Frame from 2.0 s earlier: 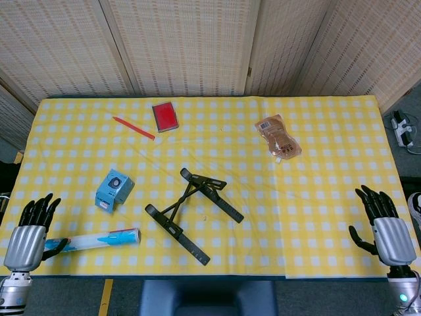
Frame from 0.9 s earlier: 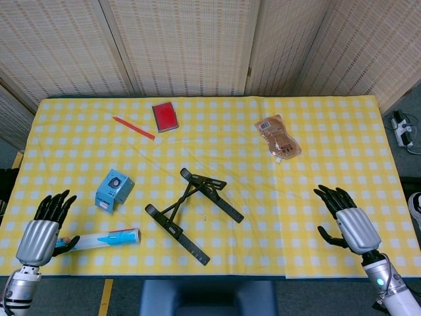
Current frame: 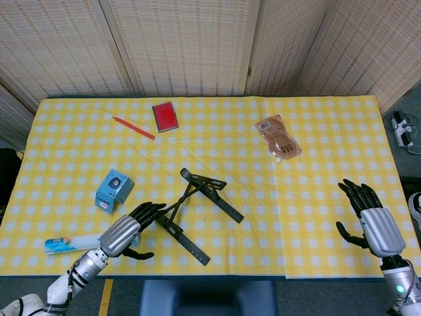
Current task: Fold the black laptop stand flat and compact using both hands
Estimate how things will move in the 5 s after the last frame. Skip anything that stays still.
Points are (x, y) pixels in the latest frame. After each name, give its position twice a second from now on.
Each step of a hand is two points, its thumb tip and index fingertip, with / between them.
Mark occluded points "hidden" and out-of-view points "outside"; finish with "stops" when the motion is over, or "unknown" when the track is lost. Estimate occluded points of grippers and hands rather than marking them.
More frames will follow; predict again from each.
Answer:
black laptop stand: (191, 212) (191, 212) (193, 205) (190, 198) (185, 194) stops
left hand: (153, 254)/(168, 210) (180, 234)/(186, 191) (170, 212)/(169, 179) (156, 195)/(154, 168) (150, 189)/(148, 166) (151, 196)/(151, 174) (151, 203)/(151, 177) (149, 204)/(145, 180) (148, 200)/(145, 178) (151, 206)/(149, 180) (155, 205)/(154, 181)
right hand: (337, 222)/(338, 184) (341, 223)/(343, 184) (340, 223)/(341, 185) (342, 225)/(343, 186) (342, 225)/(344, 187) (343, 225)/(345, 187) (344, 225)/(345, 187) (345, 226)/(347, 188) (347, 227)/(350, 188) (349, 227)/(352, 188) (351, 228)/(354, 188)

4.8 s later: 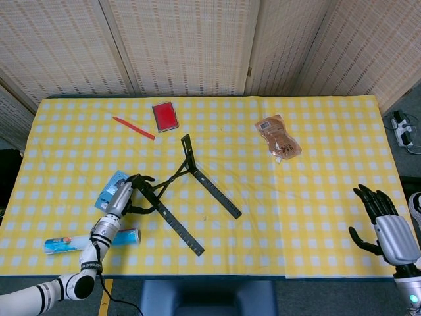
black laptop stand: (185, 194) (185, 194) (185, 194) (185, 194) (187, 196) (190, 200) (193, 207) stops
left hand: (157, 206)/(155, 180) (153, 203)/(151, 183) (152, 202)/(149, 184) (153, 204)/(151, 184) (157, 208)/(157, 181) (163, 218)/(167, 183) (165, 236)/(179, 200) (151, 222)/(164, 186) (148, 214)/(162, 179) (151, 216)/(164, 181) (154, 220)/(166, 184)
right hand: (351, 228)/(354, 188) (351, 228)/(354, 189) (349, 229)/(352, 190) (333, 229)/(332, 191) (321, 226)/(317, 188) (320, 222)/(316, 183) (322, 224)/(318, 185) (319, 225)/(312, 187) (294, 221)/(277, 186) (265, 213)/(244, 182) (248, 210)/(228, 183)

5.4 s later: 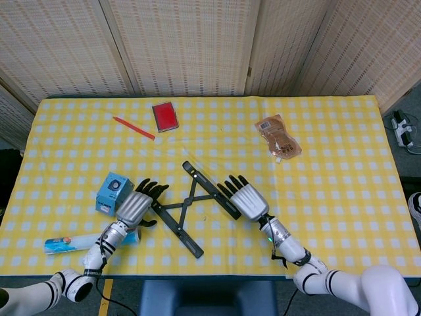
black laptop stand: (193, 208) (189, 211) (184, 213) (184, 214) (184, 214) (184, 214) (183, 214) (182, 214) (183, 214) stops
left hand: (157, 222)/(168, 186) (157, 223)/(169, 187) (154, 221)/(167, 186) (147, 218)/(160, 183) (147, 213)/(160, 178) (148, 213)/(161, 179) (149, 214)/(162, 180) (152, 215)/(165, 181) (159, 218)/(171, 183) (166, 221)/(180, 185) (171, 223)/(186, 188)
right hand: (236, 209)/(218, 184) (228, 217)/(211, 195) (218, 227)/(195, 208) (221, 224)/(199, 201) (216, 225)/(194, 205) (215, 227)/(196, 211) (213, 229)/(197, 215) (209, 231)/(193, 218) (205, 234)/(187, 222) (200, 238)/(181, 226) (198, 239)/(180, 228)

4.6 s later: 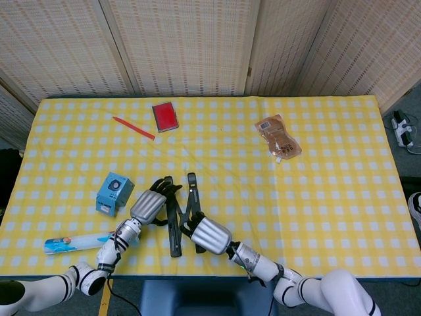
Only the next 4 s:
left hand: (168, 221)/(182, 186) (172, 223)/(187, 188) (160, 215)/(172, 177) (150, 210)/(159, 172) (142, 209)/(149, 169) (137, 208)/(143, 169) stops
right hand: (199, 238)/(180, 227) (198, 239)/(180, 228) (198, 240)/(175, 229) (198, 242)/(172, 232) (196, 243)/(167, 235) (195, 243)/(163, 235) (194, 243)/(166, 235) (193, 243)/(167, 235) (190, 244)/(162, 233)

